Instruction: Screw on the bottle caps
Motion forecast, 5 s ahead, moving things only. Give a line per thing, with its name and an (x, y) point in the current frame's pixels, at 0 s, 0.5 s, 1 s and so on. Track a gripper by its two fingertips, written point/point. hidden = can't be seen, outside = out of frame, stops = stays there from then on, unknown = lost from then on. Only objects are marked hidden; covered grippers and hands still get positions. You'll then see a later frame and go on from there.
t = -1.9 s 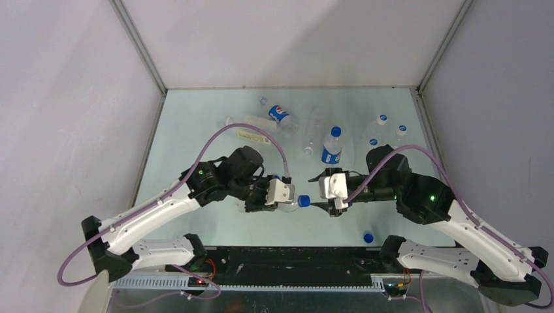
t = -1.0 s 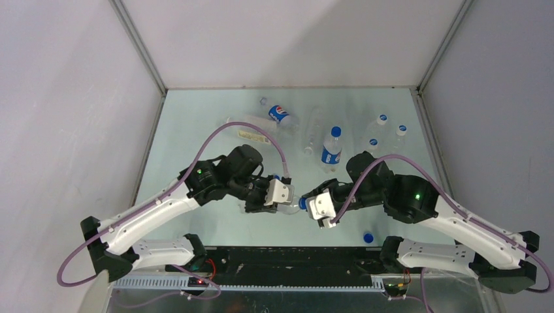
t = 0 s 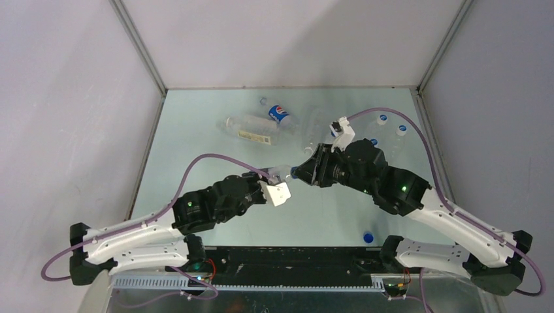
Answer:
clear bottle with blue label: (269, 180) (267, 182) (272, 195) (272, 196) (271, 193) (271, 187) (273, 191) (275, 196) (276, 197) (273, 192) (272, 192)
blue bottle cap: (295, 173) (298, 175) (304, 194) (305, 196) (302, 191) (300, 182) (304, 187) (306, 196) (305, 196) (302, 185) (301, 188)
robot's left gripper: (268, 172)/(271, 179) (271, 176)/(273, 184) (277, 193)/(276, 201) (278, 195)/(277, 203) (275, 191)/(276, 198) (272, 177)/(274, 184) (278, 193)/(278, 201) (280, 199)/(280, 207) (279, 196)/(279, 204) (274, 179)/(276, 186) (272, 183)/(274, 191)
robot's right gripper: (293, 171)/(299, 171) (307, 194)/(312, 165) (311, 202)/(307, 182) (307, 203)/(303, 190) (301, 196)/(301, 187) (295, 180)/(302, 174) (309, 205)/(309, 181) (308, 207)/(306, 193) (305, 201)/(305, 191) (300, 179)/(306, 177) (310, 196)/(315, 171)

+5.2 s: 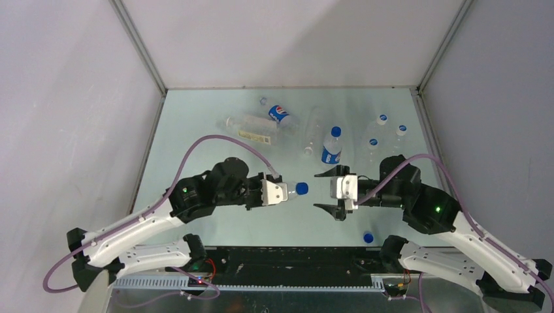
clear bottle with blue label: (272, 192) (275, 200) (277, 199) (276, 195) (280, 188) (282, 186) (293, 189) (311, 191) (344, 181) (349, 178) (349, 179)
blue bottle cap: (301, 188) (306, 202) (308, 200) (305, 190) (303, 179) (304, 173) (311, 174) (325, 174) (352, 166) hidden hidden
robot's left gripper: (276, 189)/(277, 196) (281, 202)/(281, 210) (282, 201)/(281, 209) (278, 189)/(280, 197) (280, 181)/(283, 188) (287, 180)/(292, 187) (290, 181)/(294, 187) (270, 171)/(290, 193) (206, 154)/(234, 161) (196, 159)/(224, 163) (198, 159)/(226, 163)
robot's right gripper: (313, 202)/(313, 176) (311, 208)/(308, 191) (308, 206)/(306, 196) (303, 191)/(306, 184) (303, 178)/(311, 172) (299, 170)/(311, 160) (299, 170)/(304, 166) (318, 176)/(325, 171) (351, 165)/(359, 162) stops

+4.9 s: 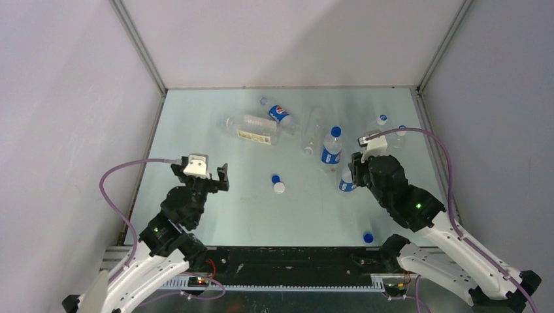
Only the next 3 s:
robot's left gripper: (197, 159)/(226, 163) (199, 159)/(227, 163) (200, 159)/(228, 163) (200, 158)/(228, 163) (185, 155)/(214, 158) (159, 161)/(189, 161) (154, 165)/(183, 161)
robot's right gripper: (352, 163)/(360, 161) (351, 164)/(360, 161) (350, 164)/(363, 161) (349, 165)/(369, 160) (372, 163)/(401, 159) (391, 177)/(420, 167) (408, 178)/(437, 181)

